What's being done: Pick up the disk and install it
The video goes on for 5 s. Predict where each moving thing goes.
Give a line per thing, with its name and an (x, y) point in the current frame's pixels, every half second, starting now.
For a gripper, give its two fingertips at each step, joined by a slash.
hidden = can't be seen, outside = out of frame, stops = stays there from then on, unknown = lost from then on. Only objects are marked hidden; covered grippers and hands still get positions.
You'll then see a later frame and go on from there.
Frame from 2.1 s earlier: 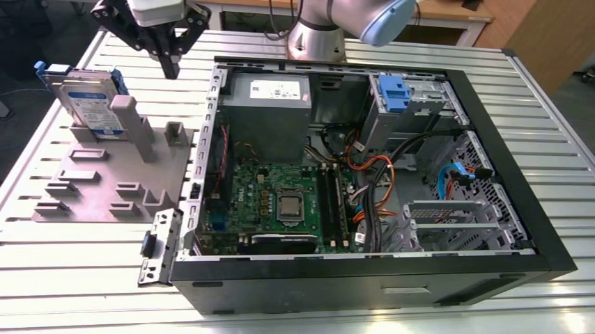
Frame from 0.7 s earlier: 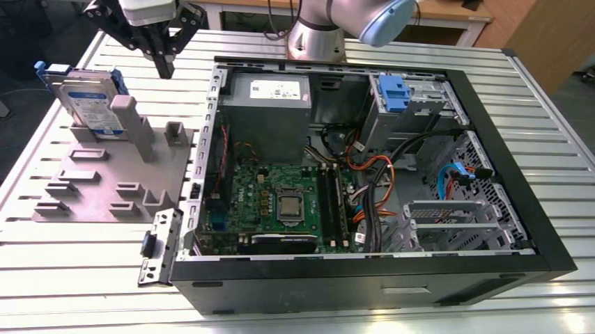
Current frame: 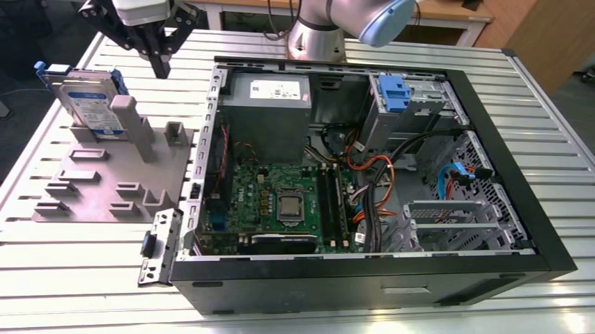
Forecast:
gripper: (168, 74)/(167, 74) (164, 74)/(163, 74) (163, 74)/(162, 73) (163, 74)/(162, 73) (161, 73)/(161, 73) (156, 73)/(156, 73) (153, 73)/(152, 73) (148, 73)/(147, 73) (145, 72)/(144, 72) (140, 70)/(140, 70) (138, 70)/(138, 70)

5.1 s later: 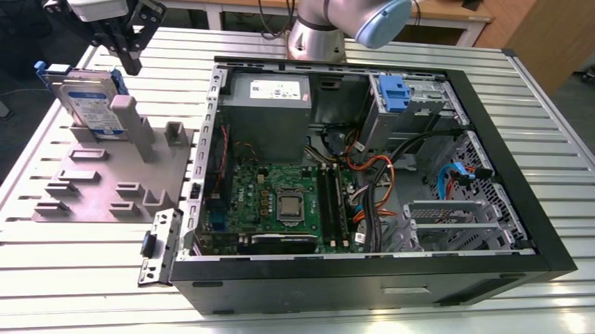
gripper: (138, 70)/(138, 70) (138, 70)/(138, 70) (137, 70)/(137, 70) (135, 70)/(135, 70) (131, 70)/(131, 70) (126, 70)/(125, 70) (122, 70)/(122, 70) stops

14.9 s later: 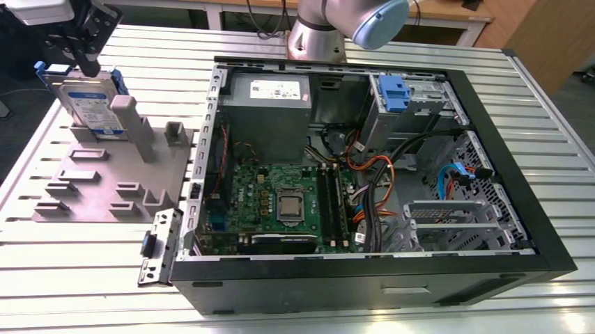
gripper: (97, 72)/(96, 72) (96, 72)/(95, 72) (94, 71)/(93, 71) (90, 70)/(90, 70) (87, 69)/(87, 69) (84, 69)/(84, 69) (80, 69)/(80, 69) (77, 69)/(76, 69) stops

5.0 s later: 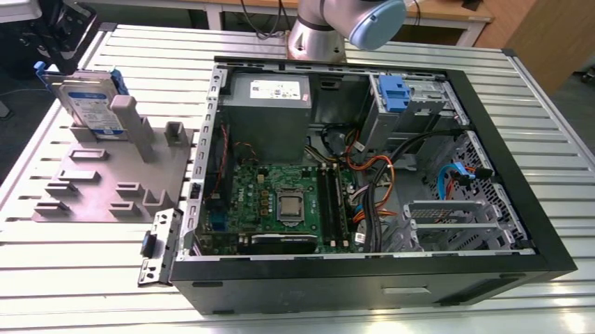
gripper: (73, 69)/(73, 69) (73, 69)/(73, 69) (73, 70)/(73, 70) (74, 68)/(74, 68) (70, 64)/(70, 64) (65, 62)/(65, 62) (62, 60)/(61, 60) (60, 59)/(59, 59) stops

